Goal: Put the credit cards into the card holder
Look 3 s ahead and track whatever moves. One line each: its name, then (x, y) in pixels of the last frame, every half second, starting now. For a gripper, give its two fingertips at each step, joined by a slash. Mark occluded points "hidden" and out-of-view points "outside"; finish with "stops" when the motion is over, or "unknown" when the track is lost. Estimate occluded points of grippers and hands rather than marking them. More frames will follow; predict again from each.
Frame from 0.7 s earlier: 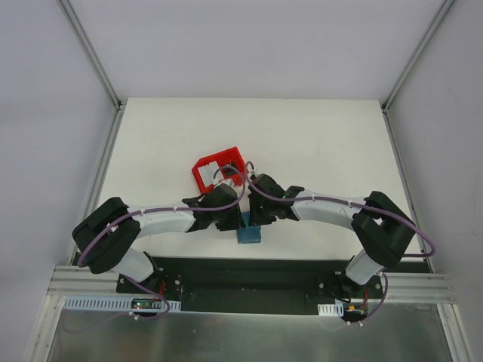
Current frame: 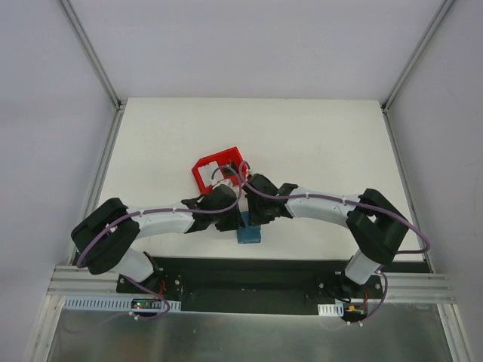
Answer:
blue card holder: (248, 228) (248, 228) (250, 226) (255, 218) stops
robot's left gripper: (239, 227)/(244, 226) (238, 227)/(243, 226) (226, 224)/(238, 223) (195, 214)/(218, 208) (156, 210)/(178, 196) (149, 205)/(171, 189) (150, 206)/(171, 190)
robot's right gripper: (252, 226)/(253, 225) (252, 226)/(253, 226) (249, 222)/(252, 222) (264, 204)/(278, 205) (300, 194)/(324, 201) (347, 196)/(373, 206) (340, 189)/(365, 195)

